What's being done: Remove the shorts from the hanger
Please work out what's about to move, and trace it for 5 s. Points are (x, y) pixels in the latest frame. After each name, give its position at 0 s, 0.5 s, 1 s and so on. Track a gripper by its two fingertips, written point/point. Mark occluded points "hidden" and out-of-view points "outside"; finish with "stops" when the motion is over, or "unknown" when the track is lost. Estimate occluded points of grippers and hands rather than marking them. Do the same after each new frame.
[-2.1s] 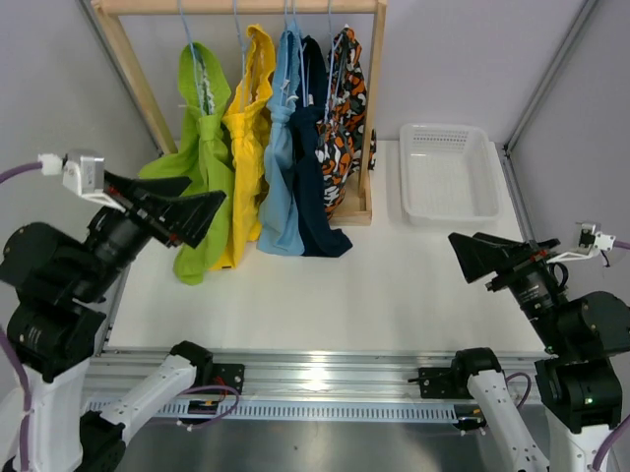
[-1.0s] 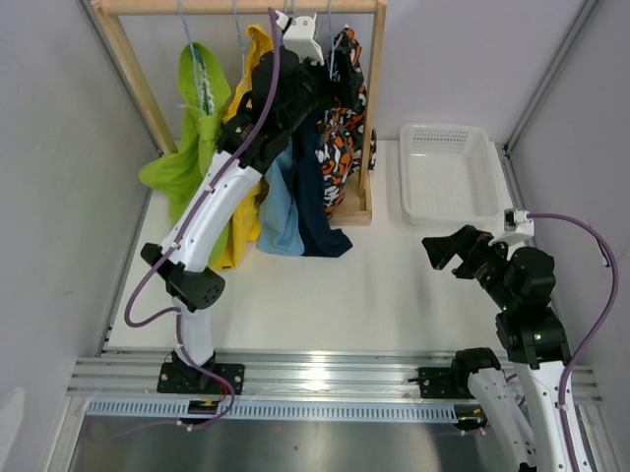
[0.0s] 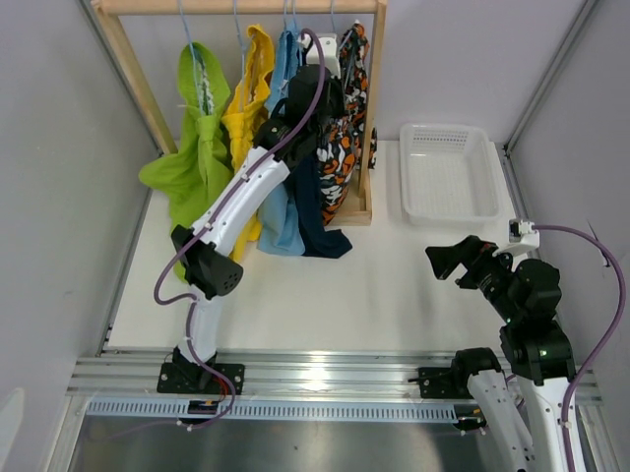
orange camouflage shorts: (343, 126) (341, 120) (322, 145) (291, 217) (290, 251) (312, 265) (317, 265) (326, 270) (348, 252) (446, 128) (457, 164)
navy shorts: (313, 159) (309, 159) (298, 162) (295, 165) (299, 162) (297, 162) (297, 162) (297, 162) (297, 164) (295, 171) (294, 172)
blue wire hanger: (341, 75) (332, 73) (311, 101) (287, 168) (275, 193) (284, 202) (279, 193) (280, 168) (278, 147) (280, 168) (314, 174)
robot's left gripper: (342, 92)/(342, 92) (329, 84)/(329, 84) (304, 113)/(304, 113) (269, 196)/(269, 196) (268, 231)/(268, 231) (276, 236)/(276, 236) (261, 230)/(261, 230) (246, 230)/(246, 230) (306, 173)/(306, 173) (280, 213)/(280, 213) (314, 200)/(314, 200)
robot's right gripper: (428, 247)/(458, 252) (428, 248)/(457, 253) (426, 245)/(455, 249) (412, 223)/(438, 214) (400, 205)/(422, 185) (391, 188)/(391, 188) (415, 194)/(415, 194) (437, 180)/(437, 180) (374, 224)/(374, 224) outside (431, 136)/(462, 144)

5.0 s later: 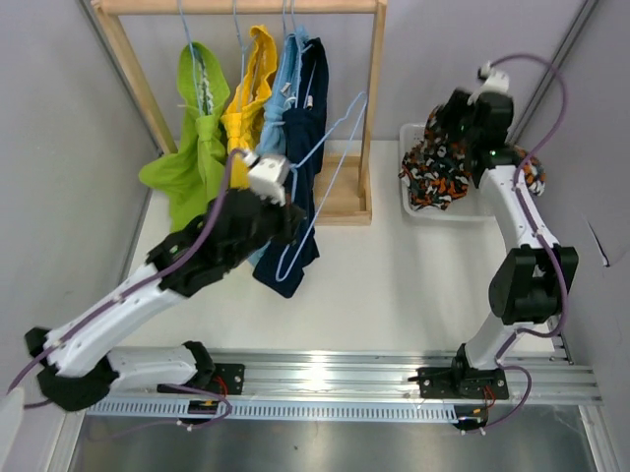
blue wire hanger: (310, 182) (356, 99) (308, 153) (329, 105) (344, 79) (344, 69) (343, 69) (333, 73) (346, 73) (337, 77) (334, 76)
robot's left gripper: (303, 212)/(303, 212) (343, 127)/(343, 127) (300, 178)/(300, 178) (321, 123)/(321, 123) (352, 87)/(352, 87) (354, 70)/(354, 70) (354, 75)/(358, 75) (318, 89)/(356, 96) (265, 71)/(307, 75) (294, 91)/(331, 96) (294, 88)/(330, 92)
robot's right gripper: (441, 112)/(460, 117) (441, 177)/(472, 188) (429, 191)/(459, 201) (428, 195)/(458, 204) (429, 204)/(459, 212) (420, 214)/(449, 221) (402, 223)/(432, 227) (402, 226)/(432, 231) (404, 230)/(434, 235) (408, 234)/(439, 239) (408, 235)/(439, 241)

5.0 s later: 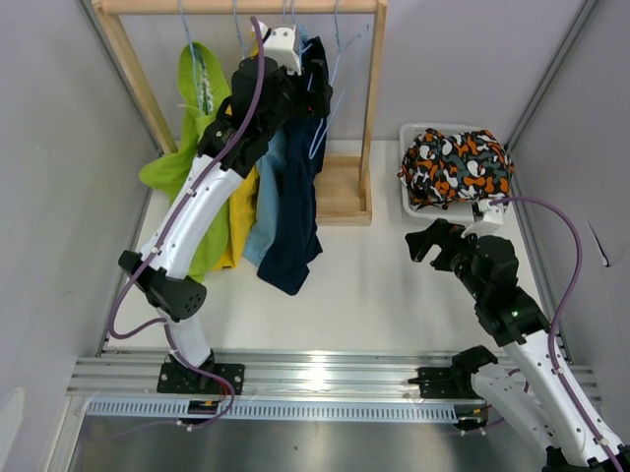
navy shorts: (296, 171) (298, 169) (299, 169) (299, 169) (299, 169) (299, 169) (296, 167) (283, 155) (228, 252) (244, 277) (257, 279)
blue wire hanger: (335, 76) (325, 74) (323, 75) (323, 75) (323, 75) (321, 75) (313, 80) (316, 77) stops
blue wire hanger: (302, 77) (307, 75) (309, 75) (309, 75) (309, 75) (308, 75) (301, 75) (262, 78) (222, 182) (244, 219) (248, 222)
robot's left gripper: (293, 86)/(329, 90) (309, 86)/(321, 87) (298, 82)/(328, 84) (290, 78)/(312, 78) (296, 77)/(311, 77) (308, 82)/(313, 82) (302, 79)/(302, 79) (260, 78)/(260, 78) (220, 205)/(220, 205) (242, 241)/(242, 241) (240, 246)/(240, 246)
robot's right gripper: (408, 235)/(439, 240) (407, 238)/(438, 243) (406, 239)/(437, 244) (406, 239)/(437, 244) (406, 239)/(437, 244) (405, 240)/(437, 245) (405, 238)/(436, 243) (405, 233)/(436, 236) (380, 228)/(402, 212) (340, 241)/(357, 215) (331, 233)/(344, 215)

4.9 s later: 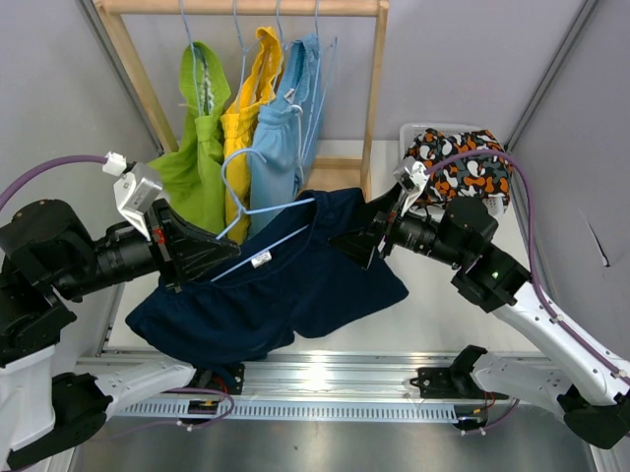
navy shorts: (262, 279) (246, 279) (302, 268) (306, 288) (323, 288) (409, 180) (440, 169) (453, 175) stops
blue wire hanger: (248, 222) (248, 222) (275, 221) (283, 203) (281, 187) (228, 187) (240, 190) (270, 160) (296, 85) (312, 75) (314, 72)
robot's left gripper: (241, 245)/(241, 245) (240, 248)/(240, 248) (257, 262)/(257, 262) (261, 259)/(261, 259) (292, 210)/(292, 210) (246, 206)/(246, 206) (235, 217)/(235, 217) (282, 165)/(282, 165) (299, 79)/(299, 79) (323, 73)/(323, 73) (312, 60)/(312, 60)
robot's right gripper: (329, 238)/(349, 212) (340, 217)/(340, 217) (403, 184)/(403, 184) (420, 181)/(420, 181) (347, 256)/(347, 256) (458, 83)/(459, 83) (509, 41)/(509, 41) (453, 168)/(484, 182) (433, 186)/(465, 194) (398, 218)/(429, 220) (390, 224)/(421, 224)

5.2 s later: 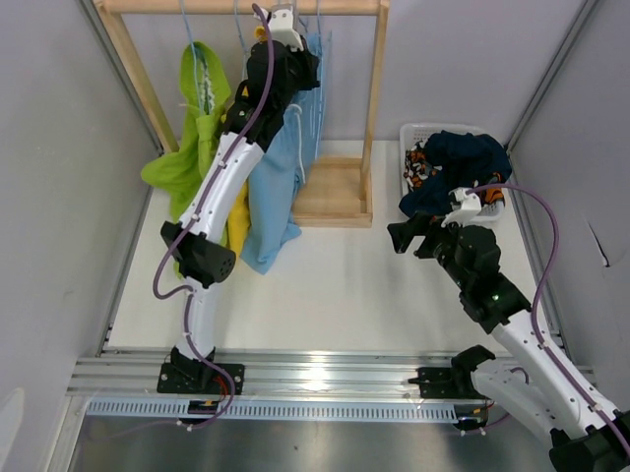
light blue shorts: (281, 152) (277, 154) (279, 154) (279, 154) (280, 154) (273, 160) (242, 193) (238, 275) (270, 294) (268, 278) (332, 267)
blue wire hanger: (313, 71) (333, 75) (327, 77) (328, 77) (323, 77) (325, 77) (322, 77) (324, 79) (328, 77) (323, 77) (330, 77)
blue wire hanger: (283, 74) (281, 74) (282, 74) (282, 74) (282, 74) (270, 76) (221, 102) (235, 213) (243, 226) (249, 226) (247, 182)
robot's left gripper: (317, 61)/(317, 61) (311, 86)/(339, 87) (249, 70)/(291, 74) (259, 86)/(298, 89) (281, 83)/(281, 83) (272, 76)/(272, 76) (219, 136)/(219, 136) (227, 251)/(227, 251) (230, 259)/(230, 259) (231, 261)/(231, 261) (233, 251)/(233, 251)
robot's right gripper: (390, 225)/(422, 225) (389, 229)/(421, 229) (392, 233)/(425, 234) (395, 236)/(428, 237) (397, 238)/(430, 239) (397, 238)/(430, 239) (396, 236)/(429, 235) (363, 246)/(386, 229) (336, 221)/(363, 202) (368, 189)/(368, 189) (420, 186)/(421, 186)

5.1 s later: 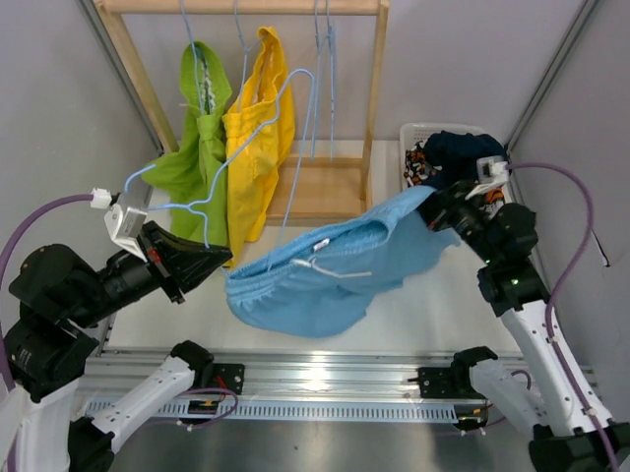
light blue shorts: (340, 265) (335, 303) (404, 226) (420, 195) (435, 166) stops
blue wire hanger: (246, 177) (236, 158) (236, 148) (253, 120) (269, 93) (293, 77) (299, 64) (292, 65) (281, 74) stops
robot's left gripper: (233, 249)/(233, 249) (227, 191)/(227, 191) (231, 174)/(231, 174) (247, 168)/(247, 168) (270, 112)/(270, 112) (294, 84)/(294, 84) (307, 59)/(307, 59) (297, 67)/(314, 67) (276, 86)/(314, 88) (187, 84)/(236, 86) (224, 86)/(263, 88)
robot's right gripper: (410, 192)/(411, 192) (370, 229)/(371, 229) (447, 117)/(448, 117) (497, 46)/(504, 48) (431, 184)/(459, 196) (404, 211)/(433, 215) (387, 229)/(416, 230) (377, 234)/(406, 233) (368, 241)/(398, 238) (360, 254)/(392, 249) (364, 257)/(396, 252)

